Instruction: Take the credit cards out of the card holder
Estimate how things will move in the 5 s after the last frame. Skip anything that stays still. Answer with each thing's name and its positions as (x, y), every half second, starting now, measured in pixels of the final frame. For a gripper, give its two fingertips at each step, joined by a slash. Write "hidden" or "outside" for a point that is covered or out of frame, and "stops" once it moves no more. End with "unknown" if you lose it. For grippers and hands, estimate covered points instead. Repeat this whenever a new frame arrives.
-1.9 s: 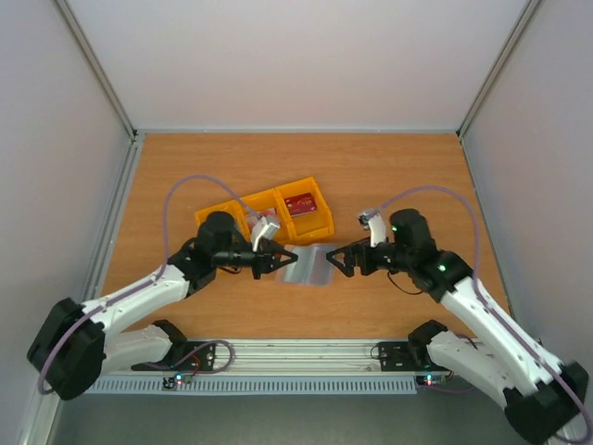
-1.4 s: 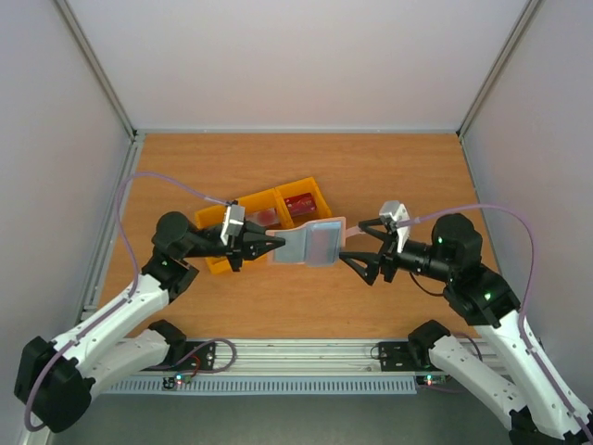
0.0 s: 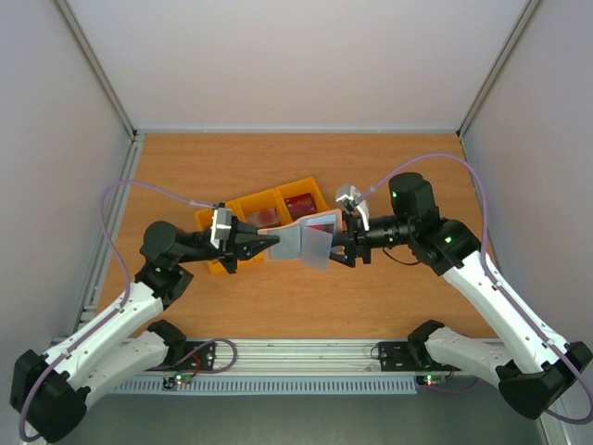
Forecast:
pink card holder with clear sleeves: (302, 238) (298, 227) (298, 216) (306, 215) (283, 236) (276, 245) (278, 242) (287, 228) (282, 215) (266, 220) (259, 231)
red VIP credit card: (321, 236) (315, 226) (311, 217) hidden (298, 235) (292, 247) (291, 245) (301, 231) (296, 217) (278, 223) (271, 235)
robot's left gripper: (278, 236)/(278, 237) (278, 231)/(278, 232) (280, 217)/(286, 256) (257, 212)/(280, 238) (265, 221)/(281, 241) (278, 246)/(278, 247) (277, 246)/(277, 247) (254, 217)/(263, 235) (245, 220)/(250, 235) (261, 226)/(264, 234) (263, 234)/(265, 241)
robot's right gripper: (316, 255)/(317, 227) (302, 244)/(305, 229) (295, 213)/(299, 209) (324, 212)/(327, 208) (295, 244)/(297, 239) (292, 256)/(294, 240) (299, 254)/(299, 243) (310, 245)/(311, 241) (308, 217)/(311, 214) (280, 235)/(282, 230) (276, 245)/(277, 240)

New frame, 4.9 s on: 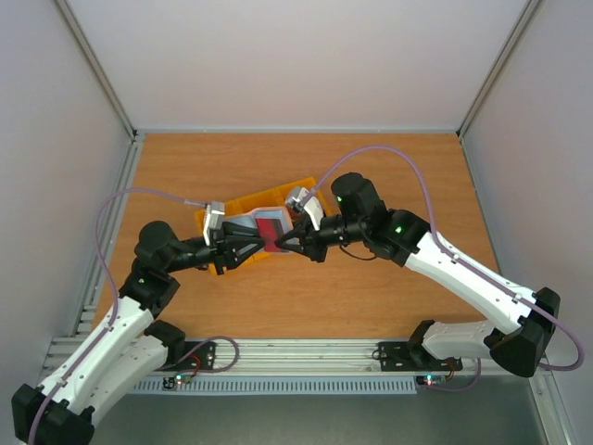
pink card holder with clear sleeves: (258, 231) (263, 233) (267, 236) (269, 239) (269, 240) (269, 240) (268, 240) (268, 240) (268, 240) (271, 241) (274, 241)
red VIP credit card: (271, 235) (274, 237) (276, 241) stops
robot's left gripper: (262, 232)/(264, 241) (266, 239)/(266, 239) (267, 242)/(267, 242) (268, 246)/(268, 249) stops
robot's right gripper: (276, 244)/(277, 239) (281, 249)/(281, 236) (291, 242)/(291, 238) (292, 246)/(292, 242) (293, 248)/(292, 241) (296, 248)/(296, 242) (304, 246)/(303, 234) (296, 243)/(295, 229) (293, 240)/(293, 235) (302, 239)/(301, 234) (303, 240)/(303, 235)

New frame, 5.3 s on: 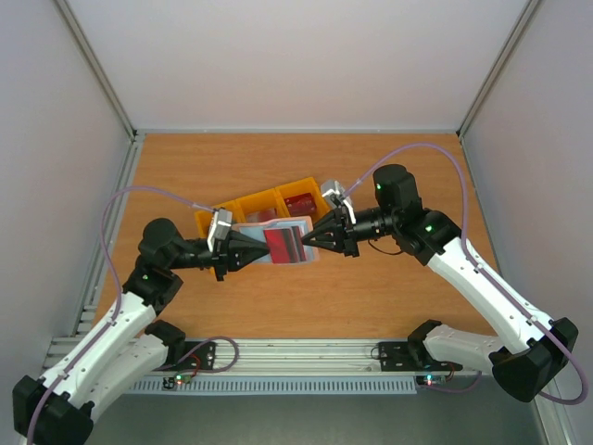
pink card holder with clear sleeves: (274, 241) (275, 242) (277, 243) (281, 242) (289, 241) (299, 237) (295, 237) (303, 283) (305, 295) stops
red VIP credit card: (280, 246) (283, 247) (285, 248) (284, 247) (280, 245) (276, 243) (279, 244) (280, 246) (276, 239) (272, 224) (271, 208)
robot's left gripper: (267, 247)/(267, 249) (270, 240)/(270, 252) (274, 247)/(274, 247) (270, 246)/(270, 246) (267, 244)/(267, 244) (263, 245)/(263, 245) (268, 247)/(268, 247) (267, 249)/(267, 249) (267, 250)/(267, 250) (256, 221)/(256, 221) (260, 214)/(260, 214)
robot's right gripper: (304, 240)/(303, 235) (304, 241)/(304, 236) (305, 242)/(304, 236) (311, 242)/(310, 236) (315, 242)/(315, 236) (328, 239)/(328, 234) (319, 234)/(319, 229) (318, 275)/(319, 274) (322, 285)/(328, 286) (343, 236)/(358, 227) (305, 240)/(315, 216)

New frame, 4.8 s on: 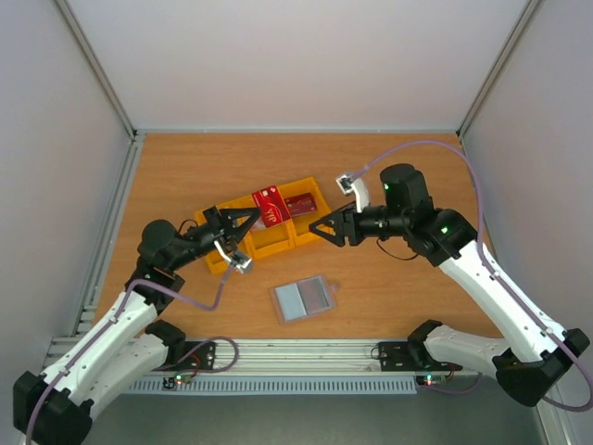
red VIP credit card: (271, 207) (273, 209) (276, 212) (285, 220) (295, 230) (296, 248) (286, 262) (267, 217) (248, 184) (240, 176) (240, 176)
robot's left gripper: (259, 211)/(259, 211) (262, 221)/(262, 221) (264, 219)/(264, 219) (266, 219)/(266, 219) (266, 219)/(266, 231) (267, 247)/(268, 280) (272, 257)/(273, 270) (263, 237)/(264, 237) (234, 187)/(234, 187) (227, 183)/(227, 183) (229, 184)/(229, 184)
robot's right gripper: (311, 232)/(321, 216) (292, 231)/(307, 200) (298, 216)/(319, 184) (277, 222)/(290, 202) (293, 217)/(294, 216) (307, 266)/(307, 264) (292, 271)/(291, 269) (304, 247)/(302, 222) (230, 217)/(227, 211) (247, 200)/(247, 197) (247, 181)/(248, 179)

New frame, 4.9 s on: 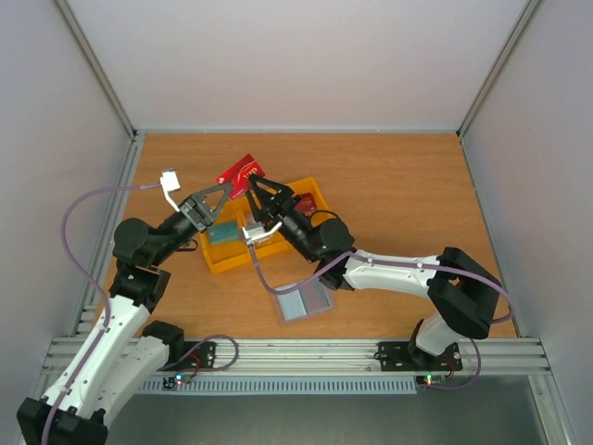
red VIP credit card: (240, 176) (240, 176) (285, 181) (295, 196) hidden hidden hidden hidden (300, 204) stops
robot's left gripper: (229, 184)/(229, 184) (229, 183)/(229, 183) (214, 194)/(227, 192) (207, 231)/(230, 225) (203, 228)/(227, 223) (203, 228)/(227, 223) (203, 228)/(226, 223) (203, 227)/(226, 222) (204, 228)/(227, 224) (212, 233)/(234, 228) (215, 238)/(236, 231)
robot's right gripper: (249, 181)/(249, 179) (243, 179)/(243, 179) (284, 181)/(284, 180) (321, 213)/(320, 211) (304, 199)/(303, 198) (302, 200)/(301, 199) (302, 205)/(297, 196) (310, 212)/(296, 190) (317, 167)/(340, 131) (340, 248)/(366, 230) (322, 285)/(343, 269)

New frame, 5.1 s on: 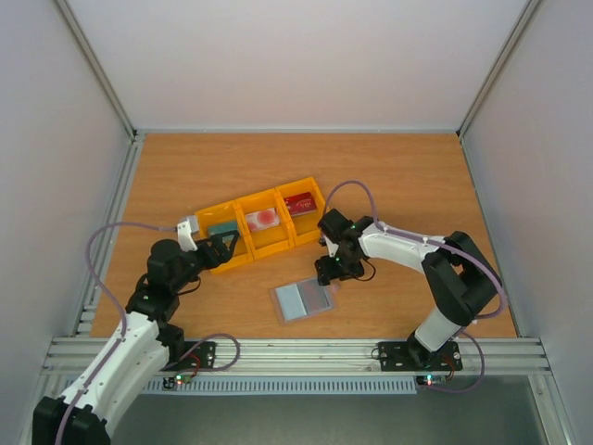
pink card holder with clear sleeves: (304, 299) (304, 299) (302, 299) (301, 300) (309, 298) (305, 285) (307, 279) (307, 264) stops
robot's left gripper: (217, 238)/(237, 232) (262, 256)/(281, 267) (267, 287)/(290, 292) (284, 296)/(303, 297) (299, 297)/(300, 297) (295, 288)/(295, 289) (282, 285)/(282, 286) (286, 271)/(286, 272) stops
robot's right gripper: (322, 287)/(340, 273) (328, 292)/(337, 286) (330, 291)/(334, 288) (328, 294)/(332, 291) (326, 290)/(330, 287) (324, 277)/(341, 258) (324, 277)/(330, 251) (315, 283)/(317, 258) (324, 287)/(328, 251) (336, 271)/(351, 235) (333, 264)/(347, 231)

